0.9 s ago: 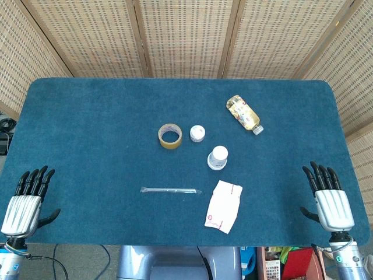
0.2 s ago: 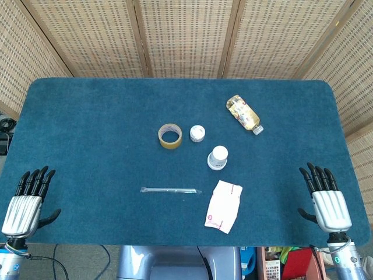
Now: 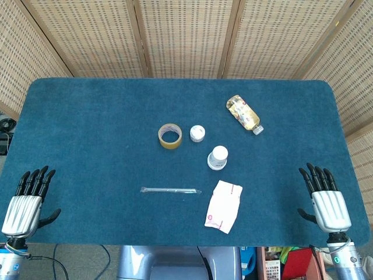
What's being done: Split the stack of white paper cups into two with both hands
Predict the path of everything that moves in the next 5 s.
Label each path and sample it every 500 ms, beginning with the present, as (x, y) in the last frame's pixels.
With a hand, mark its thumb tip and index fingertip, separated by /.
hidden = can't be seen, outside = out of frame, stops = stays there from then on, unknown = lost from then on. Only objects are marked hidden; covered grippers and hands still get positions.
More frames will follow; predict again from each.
stack of white paper cups: (217, 158) (217, 158) (217, 158) (217, 158) (217, 158) (217, 158) (216, 157) (212, 151) (200, 149) (192, 148) (189, 147)
white paper cup with blue flower: (217, 159) (217, 159) (217, 159) (217, 159) (217, 159) (217, 159) (215, 157) (210, 152) (197, 150) (189, 149) (186, 148)
left robot hand: (60, 209)/(55, 170) (59, 208)/(53, 169) (57, 208)/(51, 169) (55, 207)/(49, 168) (55, 206)/(49, 168) (56, 206)/(50, 168) (57, 206)/(51, 169) (58, 206)/(52, 168) (65, 203)/(58, 164) (92, 185)/(81, 146) (122, 172)/(116, 141)
right robot hand: (298, 209)/(300, 169) (283, 194)/(282, 157) (252, 178)/(246, 148) (232, 169)/(222, 139) (224, 164)/(215, 138) (224, 164)/(217, 141) (224, 162)/(218, 144) (221, 159)/(219, 140) (212, 157)/(212, 136) (205, 156)/(207, 134) (201, 155)/(203, 133)

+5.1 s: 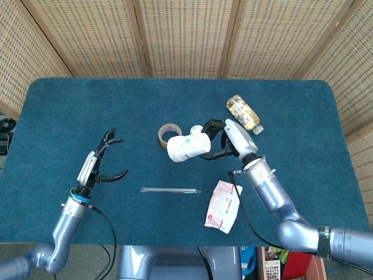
stack of white paper cups: (189, 147) (187, 147) (182, 150) (183, 150) (184, 151) (185, 152) (186, 151) (191, 150) (202, 150) (220, 156) (248, 159)
white paper cup with blue flower: (185, 148) (184, 148) (179, 151) (180, 152) (181, 152) (181, 153) (179, 152) (172, 150) (152, 146) (138, 149) (118, 160)
left robot hand: (128, 170)/(123, 141) (148, 166)/(147, 147) (160, 168)/(160, 149) (168, 168)/(163, 146) (171, 165)/(165, 147) (172, 166)/(166, 149) (169, 165)/(164, 149) (161, 163)/(157, 149) (143, 160)/(139, 152) (129, 162)/(126, 156) (114, 172)/(112, 168)
right robot hand: (200, 155)/(203, 132) (198, 155)/(201, 133) (194, 158)/(197, 135) (194, 158)/(197, 136) (195, 159)/(198, 137) (196, 160)/(198, 138) (197, 160)/(200, 138) (201, 160)/(204, 138) (212, 160)/(214, 139) (229, 165)/(232, 145) (256, 169)/(258, 150)

